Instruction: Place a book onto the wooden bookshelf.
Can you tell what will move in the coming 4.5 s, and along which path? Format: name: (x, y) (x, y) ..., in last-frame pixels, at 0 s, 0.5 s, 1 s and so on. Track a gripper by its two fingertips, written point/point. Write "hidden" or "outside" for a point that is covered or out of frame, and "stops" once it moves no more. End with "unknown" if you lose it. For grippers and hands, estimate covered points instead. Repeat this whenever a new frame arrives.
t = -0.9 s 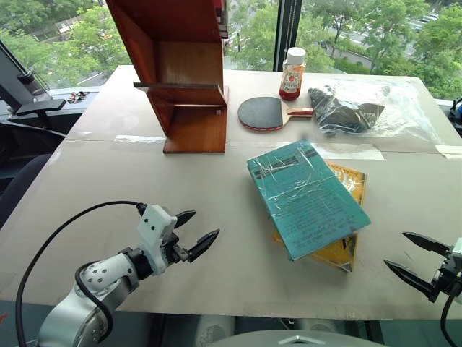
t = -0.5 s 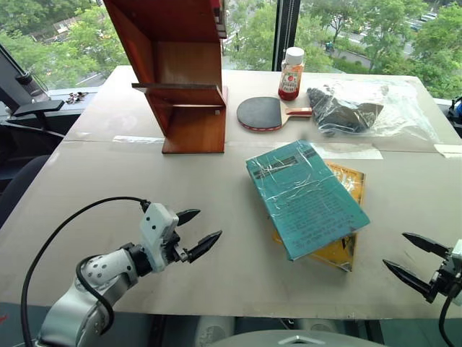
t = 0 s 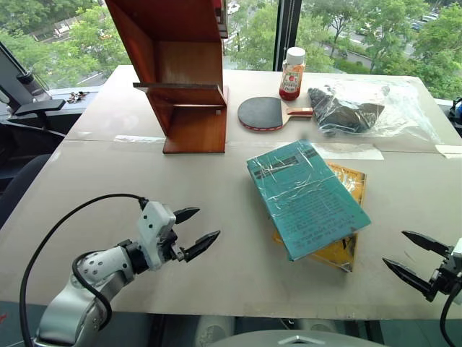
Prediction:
teal book in plastic wrap: (305, 197) (305, 197) (307, 198) (296, 178) (261, 128) (227, 78) (197, 51) (189, 61) (178, 74) (182, 75)
left gripper: (220, 231)/(200, 209) (260, 216)/(245, 209) (284, 205)/(273, 206) (271, 180)/(267, 184) (218, 120)/(219, 128) (164, 60)/(171, 72) (125, 36)/(135, 48) (135, 52)/(144, 61) (151, 60)/(147, 71) (122, 43)/(126, 70)
right gripper: (382, 258)/(401, 231) (376, 248)/(398, 213) (382, 247)/(406, 207) (383, 231)/(406, 190) (379, 192)/(400, 153) (375, 152)/(393, 117) (370, 127)/(383, 94) (366, 126)/(379, 94) stops

